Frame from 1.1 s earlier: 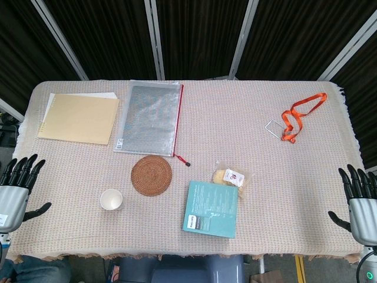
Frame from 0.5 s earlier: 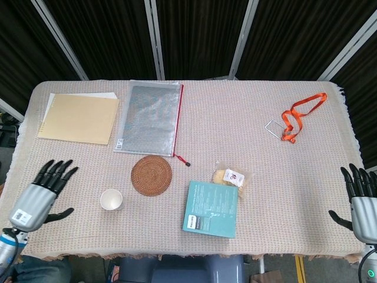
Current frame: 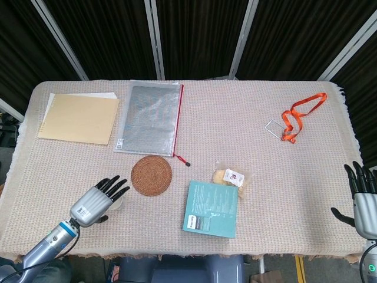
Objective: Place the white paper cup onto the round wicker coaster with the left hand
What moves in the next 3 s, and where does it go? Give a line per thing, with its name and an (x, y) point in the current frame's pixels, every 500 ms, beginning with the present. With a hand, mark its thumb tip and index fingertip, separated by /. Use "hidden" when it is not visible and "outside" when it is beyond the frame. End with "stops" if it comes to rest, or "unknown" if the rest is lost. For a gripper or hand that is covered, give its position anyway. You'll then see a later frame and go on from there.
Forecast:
white paper cup: (112, 200) (115, 199) (121, 194) (146, 172) (150, 171) (147, 170) (147, 170)
left robot hand: (107, 217)/(129, 187) (115, 206)/(128, 186) (120, 199)/(130, 183) (144, 177)/(153, 162) (149, 176)/(157, 161) (144, 185)/(159, 152) (105, 176)/(109, 137)
right robot hand: (332, 209)/(345, 165) (333, 208)/(348, 165) (332, 206)/(346, 163) (334, 205)/(348, 162) (337, 203)/(352, 160) (335, 204)/(350, 161) (333, 207)/(348, 163)

